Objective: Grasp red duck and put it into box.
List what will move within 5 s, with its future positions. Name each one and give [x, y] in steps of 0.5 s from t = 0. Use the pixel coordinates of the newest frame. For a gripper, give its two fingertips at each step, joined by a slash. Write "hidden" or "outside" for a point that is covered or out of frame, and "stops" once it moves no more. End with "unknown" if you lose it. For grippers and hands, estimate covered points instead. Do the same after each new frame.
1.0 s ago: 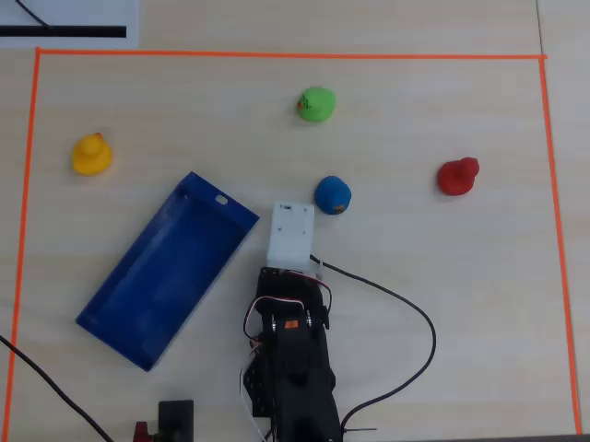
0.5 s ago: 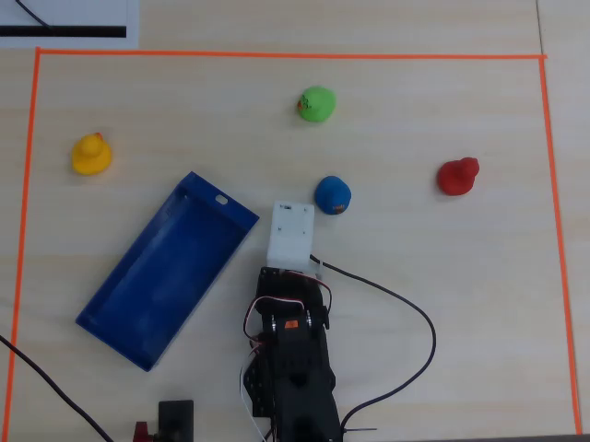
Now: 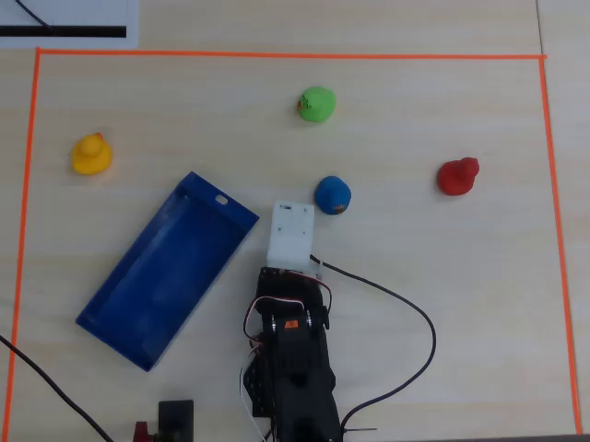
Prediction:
gripper: [284, 273]/[283, 273] [284, 273]/[283, 273] [284, 273]/[283, 273] [284, 273]/[284, 273] [344, 220]/[342, 220] [444, 177]/[422, 159] [469, 157]/[434, 127] [496, 162]/[462, 132] [490, 173]/[459, 143] [482, 182]/[454, 154] [473, 176]/[468, 171]

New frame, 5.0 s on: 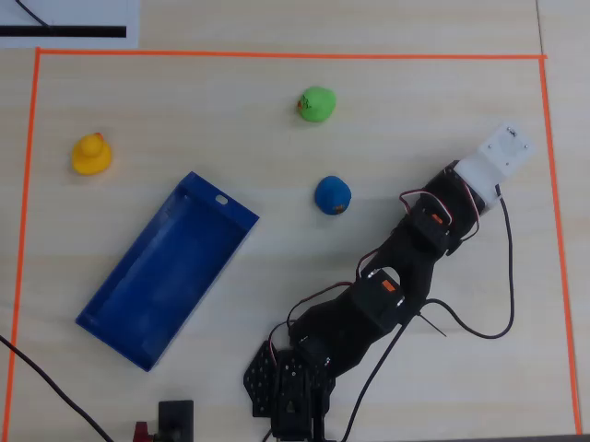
red rubber duck: hidden [449, 157] hidden hidden hidden [176, 298] stops
gripper: [473, 176]/[468, 171] [476, 166]/[473, 161] [280, 160]/[275, 155] [199, 251]/[193, 248] [191, 276]/[180, 271] [212, 237]/[194, 228] [303, 179]/[303, 179] [323, 186]/[323, 186] [302, 234]/[302, 234] [296, 272]/[294, 272] [296, 272]/[291, 270]

